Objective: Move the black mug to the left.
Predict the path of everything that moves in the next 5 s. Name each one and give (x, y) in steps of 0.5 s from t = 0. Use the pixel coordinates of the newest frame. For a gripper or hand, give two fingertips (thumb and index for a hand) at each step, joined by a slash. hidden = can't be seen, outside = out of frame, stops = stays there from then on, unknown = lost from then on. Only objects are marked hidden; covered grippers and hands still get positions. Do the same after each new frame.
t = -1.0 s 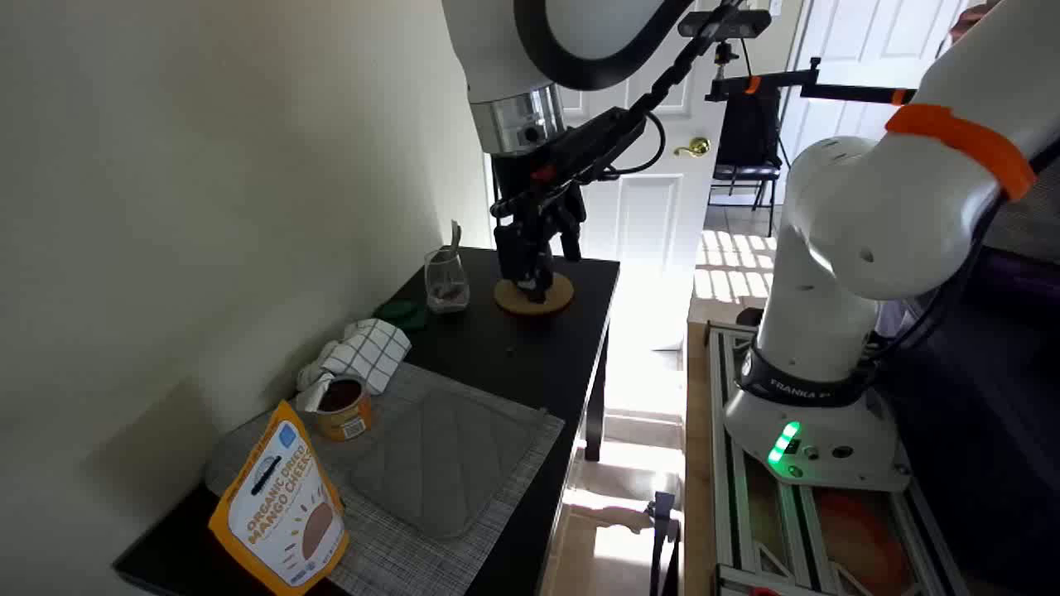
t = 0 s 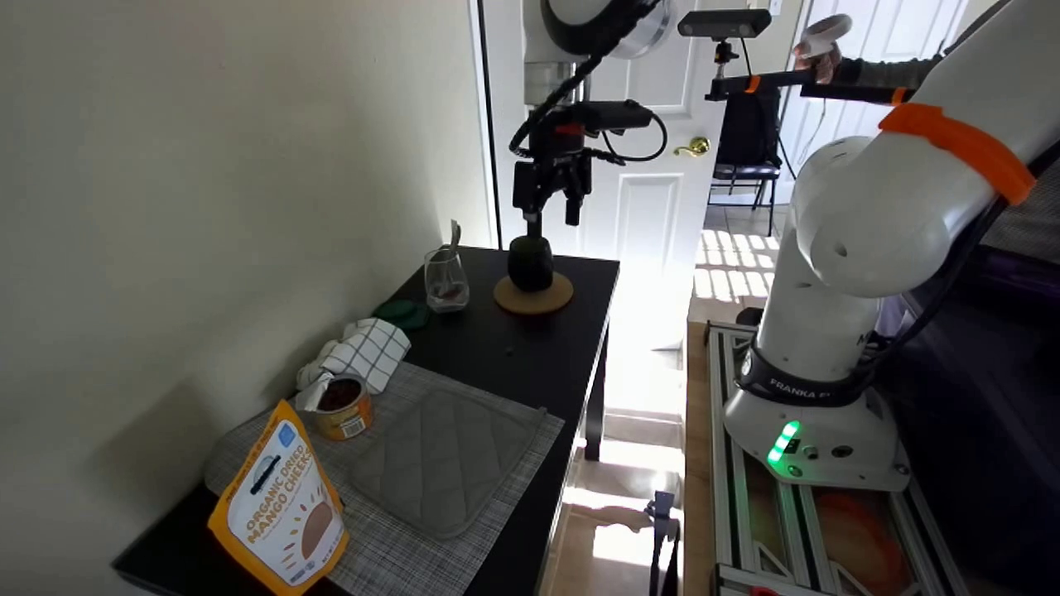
human hand: (812, 45)/(797, 50) (856, 22)/(836, 26) outside outside outside outside outside outside outside outside outside
gripper: (571, 226)/(537, 240) (587, 218)/(549, 220) (592, 218)/(551, 224) (600, 245)/(559, 257) (597, 251)/(556, 262) (596, 251)/(556, 262) (594, 249)/(553, 260) (584, 244)/(550, 256) (569, 243)/(536, 253) (560, 245)/(527, 254) (558, 244)/(523, 252)

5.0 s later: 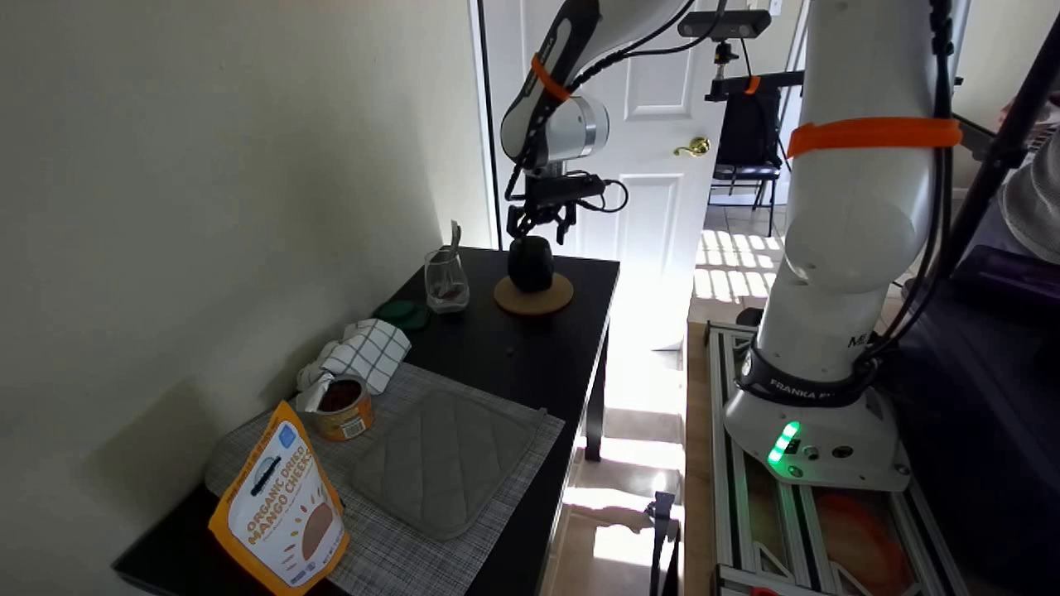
black mug: (530, 263) (530, 263) (530, 263) (530, 263) (528, 263) (524, 262) (512, 277) (500, 285) (483, 296) (461, 312) (438, 327)
gripper: (558, 244)/(523, 252) (559, 245)/(524, 253) (555, 256)/(524, 263) (553, 269)/(529, 274) (545, 273)/(536, 275) (541, 270)/(532, 272) (534, 280)/(525, 283) (535, 281)/(527, 284) (496, 305)/(488, 309) (470, 324)/(461, 329) (459, 328)/(451, 333)

